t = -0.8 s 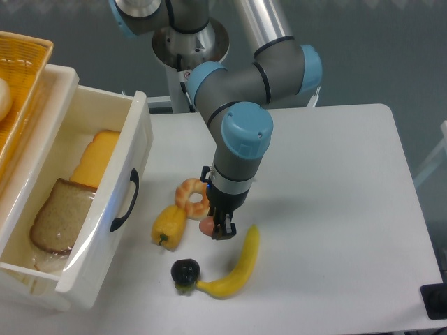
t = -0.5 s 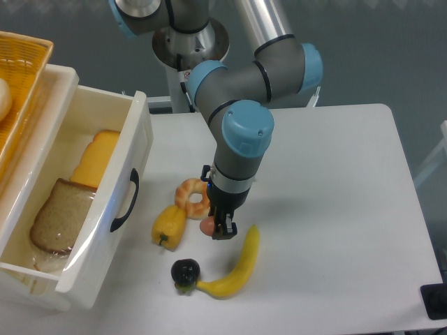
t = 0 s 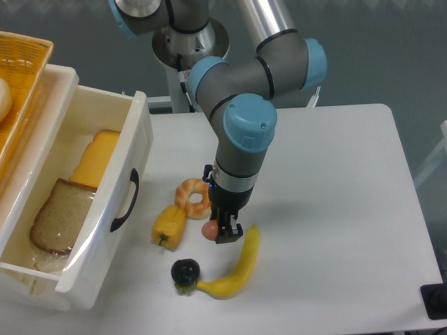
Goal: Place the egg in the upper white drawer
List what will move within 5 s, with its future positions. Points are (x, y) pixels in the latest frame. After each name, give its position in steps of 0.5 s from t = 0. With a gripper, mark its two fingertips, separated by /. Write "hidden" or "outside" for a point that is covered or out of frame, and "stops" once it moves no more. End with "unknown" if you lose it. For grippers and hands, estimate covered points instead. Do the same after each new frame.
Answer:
brown egg: (214, 230) (209, 224) (195, 210) (152, 188) (115, 171) (99, 166) (90, 165) (86, 165) (82, 166) stops
gripper: (220, 234)/(218, 227) (217, 239)/(214, 233) (204, 212)/(201, 208) (155, 193)/(153, 188) (118, 174)/(116, 169) (102, 170)/(101, 165) (91, 169)/(91, 164) (87, 170)/(87, 164) (83, 170)/(84, 164) (85, 172)/(85, 166) (84, 174)/(85, 168)

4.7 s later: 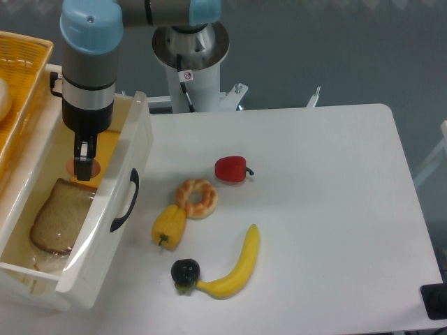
brown egg: (83, 168) (83, 169) (83, 171) (82, 171) (81, 171) (80, 170) (80, 171) (80, 172) (80, 173) (81, 174) (93, 165)
gripper: (84, 171)/(85, 166) (84, 175)/(85, 169) (84, 175)/(85, 169) (84, 176)/(85, 169) (81, 175)/(82, 168) (81, 176)/(82, 167) (82, 177)/(83, 167) (82, 177)/(83, 167) (81, 179)/(83, 169) (83, 180)/(84, 168) (83, 183)/(86, 162)

